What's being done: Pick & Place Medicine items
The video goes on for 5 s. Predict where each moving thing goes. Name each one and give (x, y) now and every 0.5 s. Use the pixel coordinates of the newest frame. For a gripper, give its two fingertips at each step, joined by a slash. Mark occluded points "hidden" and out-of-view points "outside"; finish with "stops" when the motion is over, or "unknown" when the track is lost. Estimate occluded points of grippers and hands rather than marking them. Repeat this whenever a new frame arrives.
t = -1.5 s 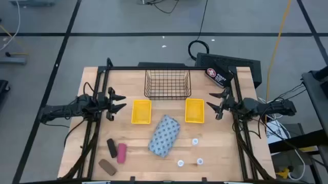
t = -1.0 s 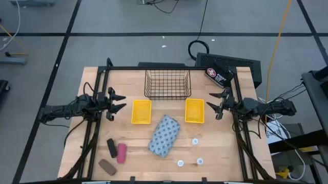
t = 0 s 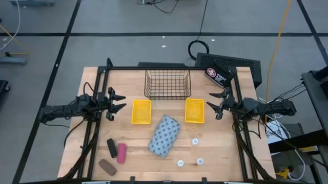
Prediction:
robot's right gripper: (207, 102)/(209, 95) (207, 102)/(209, 95) (207, 102)/(209, 95) (207, 102)/(209, 95) (207, 102)/(209, 95) (207, 102)/(209, 95) (207, 102)/(209, 95) (212, 97)/(212, 92) (224, 115)/(217, 109) (208, 173)/(201, 160) (201, 169)/(198, 158)

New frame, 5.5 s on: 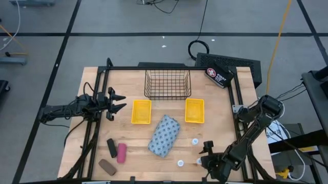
small white medicine bottle: (200, 161) (200, 161) (200, 161) (200, 162) (200, 154) (195, 137) hidden hidden hidden hidden hidden
robot's right gripper: (202, 166)/(200, 156) (199, 166)/(197, 157) (199, 165)/(198, 159) (201, 167)/(199, 162) (199, 157)/(198, 152) (194, 132)/(194, 127) (195, 106)/(196, 102) (192, 102)/(192, 98) (189, 104)/(190, 101) (189, 106)/(190, 102) (187, 107)/(188, 103)

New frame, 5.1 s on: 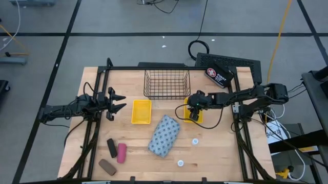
robot's right gripper: (187, 107)/(188, 103) (187, 106)/(188, 101) (187, 106)/(189, 99) (188, 114)/(189, 106) (195, 141)/(191, 132) (195, 145)/(191, 136) (195, 146)/(192, 138) stops

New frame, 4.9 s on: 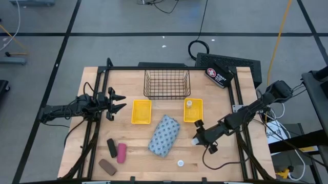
small white medicine bottle: (195, 141) (197, 139) (195, 128) (197, 113) (199, 103) (198, 102) (197, 103) stops
robot's right gripper: (195, 144)/(192, 139) (197, 142)/(194, 137) (195, 129)/(195, 124) (195, 114)/(195, 109) (196, 102)/(197, 99) (195, 101)/(197, 98) (194, 102)/(196, 99) (194, 102)/(195, 99) (195, 104)/(196, 101) stops

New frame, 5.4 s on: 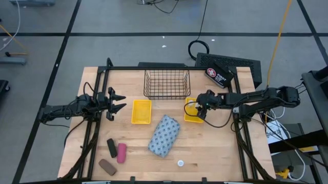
robot's right gripper: (194, 105)/(197, 100) (194, 105)/(197, 99) (192, 108)/(194, 102) (190, 121)/(189, 114) (190, 142)/(187, 134) (190, 165)/(185, 152) (181, 170)/(178, 159) (181, 169)/(178, 158) (181, 171)/(179, 161) (181, 169)/(179, 162) (179, 166)/(178, 160)

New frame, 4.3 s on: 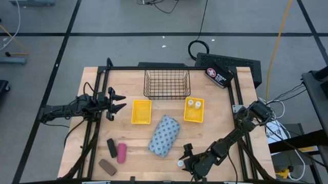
small white medicine bottle: (180, 163) (180, 162) (181, 162) (184, 153) (188, 137) (192, 120) (194, 109) (193, 109) (191, 111) stops
robot's right gripper: (181, 170)/(179, 161) (180, 167)/(179, 161) (179, 166)/(178, 161) (184, 161)/(182, 155) (186, 139)/(186, 134) (189, 117)/(190, 113) (193, 107)/(194, 103) (190, 109)/(191, 106) (189, 111)/(190, 108) stops

